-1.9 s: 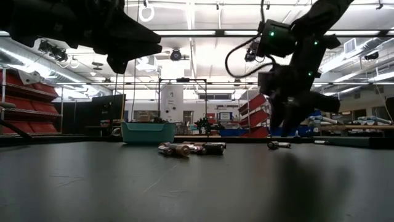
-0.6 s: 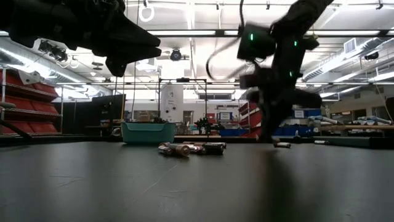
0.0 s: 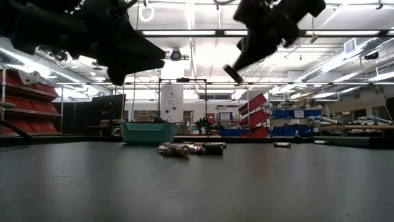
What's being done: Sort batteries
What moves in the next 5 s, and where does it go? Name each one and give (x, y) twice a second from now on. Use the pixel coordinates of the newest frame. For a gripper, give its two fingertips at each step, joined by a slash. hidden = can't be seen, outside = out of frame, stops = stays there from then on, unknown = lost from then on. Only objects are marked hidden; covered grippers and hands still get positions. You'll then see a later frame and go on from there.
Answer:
black and copper battery: (233, 74) hidden (183, 144) (175, 143) (167, 143) (161, 143) (161, 143) (161, 143) (166, 143) (172, 137) (153, 108)
left gripper: (166, 54)/(164, 64) (193, 68)/(187, 78) (187, 82)/(180, 88) (176, 103)/(171, 106) (165, 124)/(162, 125) (157, 141)/(155, 139) (158, 138)/(157, 136) (158, 138)/(156, 136) (164, 141)/(160, 140) (168, 137)/(165, 136) (149, 108)/(145, 108)
right gripper: (235, 72)/(231, 70) (208, 61)/(206, 58) (212, 67)/(210, 64) (215, 64)/(212, 61) (217, 61)/(215, 57) (224, 62)/(221, 58) (246, 80)/(245, 76) (252, 77)/(250, 73) (252, 74)/(251, 71) (252, 74)/(251, 71) (254, 78)/(252, 73)

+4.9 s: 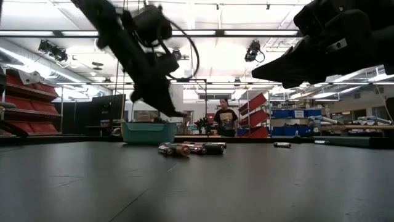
black and copper battery: (178, 115) (52, 80) hidden hidden hidden hidden hidden hidden hidden hidden hidden
black and copper battery: (169, 147) (169, 147) (169, 147) (169, 147) (169, 147) (169, 147) (168, 147) (161, 147) (152, 147) (151, 145) (156, 143)
left gripper: (174, 115)/(170, 115) (49, 81)/(46, 80) outside outside outside (144, 121)/(131, 125) (165, 141)/(150, 143) (166, 146)/(153, 144) (156, 150)/(149, 146) (149, 148)/(148, 146) (158, 131)/(156, 130)
right gripper: (252, 76)/(251, 72) (258, 83)/(257, 78) (260, 81)/(259, 76) (263, 80)/(261, 75) (265, 79)/(264, 74) (266, 77)/(265, 72) (266, 76)/(265, 71) stops

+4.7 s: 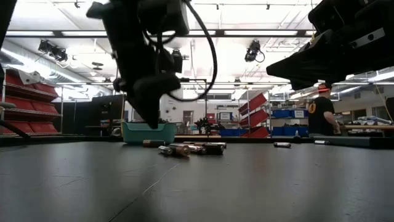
black and copper battery: (154, 144) (157, 143) (161, 143) (164, 142) (164, 142) (164, 142) (161, 142) (158, 142) (155, 142) (153, 142) (153, 139)
left gripper: (156, 129)/(153, 128) (160, 132)/(158, 131) (164, 135)/(163, 134) (169, 138)/(168, 136) (176, 139)/(175, 138) (173, 142)/(176, 141) (168, 145)/(170, 142) (162, 144)/(164, 141) (158, 140)/(161, 137) (154, 136)/(158, 133) (152, 133)/(156, 130)

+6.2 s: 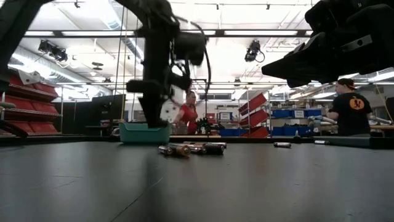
black and copper battery: (158, 125) (92, 75) hidden hidden hidden hidden hidden hidden hidden hidden hidden
left gripper: (151, 128)/(156, 126) (82, 78)/(86, 76) outside outside outside (129, 61)/(127, 64) (146, 68)/(144, 70) (144, 78)/(142, 81) stops
right gripper: (263, 74)/(262, 69) (264, 78)/(262, 73) (264, 80)/(262, 75) (265, 80)/(263, 76) (252, 88)/(249, 84) (241, 110)/(238, 107) (269, 134)/(265, 132) (241, 112)/(238, 109) (214, 130)/(211, 126) (213, 143)/(210, 139) (218, 152)/(216, 148)

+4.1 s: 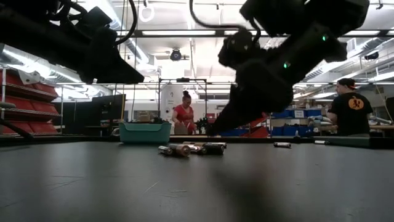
black and copper battery: (211, 149) (211, 149) (211, 149) (208, 150) (204, 134) (203, 98) (202, 68) (202, 58) (202, 58) (200, 57) (175, 52)
left gripper: (144, 78)/(142, 81) (145, 77)/(142, 81) (145, 76)/(143, 80) (145, 77)/(143, 81) (146, 77)/(142, 82) (151, 66)/(146, 76) (160, 50)/(154, 65) (176, 46)/(170, 61) (197, 49)/(190, 60) (212, 50)/(204, 58) (186, 45)/(181, 53)
right gripper: (209, 136)/(206, 132) (214, 145)/(211, 141) (219, 154)/(217, 149) (208, 154)/(206, 149) (205, 138)/(203, 134) (208, 103)/(206, 99) (207, 73)/(206, 69) (205, 64)/(204, 61) (205, 64)/(204, 61) (205, 65)/(204, 62) (208, 74)/(206, 70)

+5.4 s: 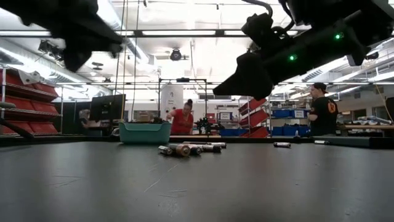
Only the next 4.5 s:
slim black and silver battery: (211, 148) (211, 148) (211, 148) (211, 148) (211, 148) (211, 148) (211, 148) (217, 136) (222, 95) (204, 69)
left gripper: (123, 40)/(120, 49) outside outside outside (109, 43)/(107, 52) (137, 53)/(134, 60) (139, 51)/(135, 58) (152, 51)/(147, 60) (188, 62)/(182, 72) (188, 65)/(183, 73)
right gripper: (215, 94)/(212, 91) (239, 108)/(237, 105) (238, 98)/(236, 95) (235, 88)/(233, 85) (220, 116)/(217, 112) (207, 129)/(205, 126) (207, 146)/(206, 141) (217, 140)/(215, 135) (224, 98)/(222, 95) (206, 72)/(204, 68)

